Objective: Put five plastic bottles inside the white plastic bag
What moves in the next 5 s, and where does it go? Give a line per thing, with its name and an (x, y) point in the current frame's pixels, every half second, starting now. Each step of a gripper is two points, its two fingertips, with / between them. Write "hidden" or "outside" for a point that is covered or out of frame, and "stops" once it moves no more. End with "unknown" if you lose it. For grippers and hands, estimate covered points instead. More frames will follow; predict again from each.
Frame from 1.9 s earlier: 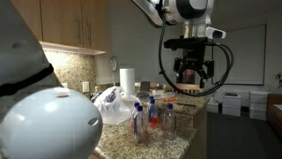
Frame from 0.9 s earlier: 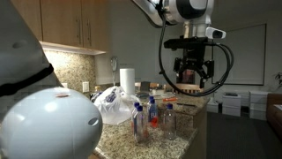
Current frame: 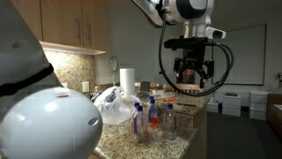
clear bottle with blue cap: (153, 116) (153, 116) (153, 116) (153, 116) (153, 116) (153, 116) (153, 116) (154, 113) (151, 105) (140, 93) (126, 96)
gripper: (201, 88)/(181, 83) (197, 87)/(178, 82) (166, 86)/(152, 82) (152, 102)/(142, 100) (151, 106)/(141, 103) (157, 101)/(147, 100) (156, 103)/(151, 103) (155, 102)/(152, 102) (155, 91)/(152, 90) (145, 82)/(141, 81) (133, 87)/(130, 85)

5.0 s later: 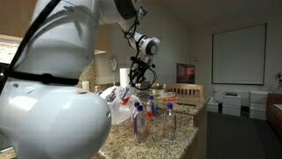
clear bottle with blue cap: (126, 96) (119, 102) (117, 107) (119, 110) stops
clear bottle with blue cap: (152, 110) (152, 110) (152, 110) (152, 110) (152, 110) (152, 110) (152, 111) (151, 114) (152, 116) (152, 118) (152, 118)
gripper: (133, 87)/(130, 85) (125, 95)/(123, 92) (125, 95)/(120, 91) (139, 90)/(131, 83) (155, 91)/(145, 87) (157, 102)/(147, 100) (154, 102)/(149, 102) (155, 100)/(151, 100) (158, 100)/(150, 99) (160, 102)/(152, 101) (169, 98)/(161, 97)

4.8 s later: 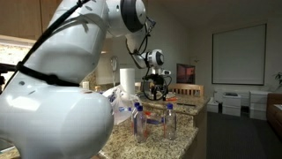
clear bottle with blue cap: (170, 122) (170, 122) (170, 122) (170, 122) (170, 122) (169, 121) (170, 108) (156, 87) (136, 93) (116, 100) (111, 102)
gripper: (164, 101)/(156, 100) (174, 95)/(166, 94) (167, 105)/(162, 102) (172, 108)/(168, 103) (171, 108)/(169, 105) (170, 109)/(169, 107) (170, 93)/(169, 91) (161, 75)/(159, 73) (137, 83)/(136, 80) (122, 96)/(121, 93) (122, 89)/(121, 86)

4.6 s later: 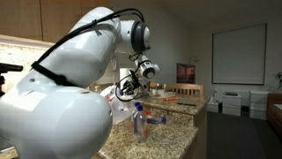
clear bottle with blue cap: (112, 102) (111, 102) (110, 103) (110, 104) (113, 109) (117, 114) stops
gripper: (121, 95)/(120, 92) (121, 88)/(120, 85) (119, 92)/(117, 89) (118, 99)/(116, 96) (125, 97)/(121, 91) (143, 83)/(136, 78) (150, 89)/(139, 87) (150, 97)/(139, 95) (146, 101)/(136, 100) (142, 104)/(135, 103) (140, 106)/(136, 106)

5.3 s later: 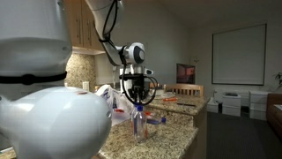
clear bottle with blue cap: (137, 119) (139, 109) (130, 102) (120, 98) (117, 101) (113, 104) (110, 108) (110, 113) stops
gripper: (141, 106)/(136, 106) (145, 96)/(141, 95) (139, 84)/(135, 82) (129, 88)/(126, 86) (126, 92)/(123, 89) (118, 97)/(115, 94) (117, 100)/(113, 97) (123, 98)/(115, 92) (134, 89)/(126, 83) (149, 81)/(139, 77) (160, 83)/(147, 83)

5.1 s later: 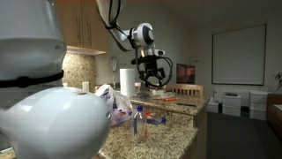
clear bottle with blue cap: (140, 125) (140, 125) (140, 125) (139, 124) (141, 118) (141, 108) (130, 93) (118, 97) (111, 106) (107, 109) (110, 114)
gripper: (161, 86)/(148, 87) (150, 104)/(138, 103) (143, 111)/(132, 109) (141, 112)/(136, 111) (142, 111)/(138, 110) (148, 95)/(144, 93) (138, 80)/(134, 77) (128, 89)/(125, 86) (119, 100)/(117, 97) (114, 101)/(111, 97) (118, 98)/(114, 90)

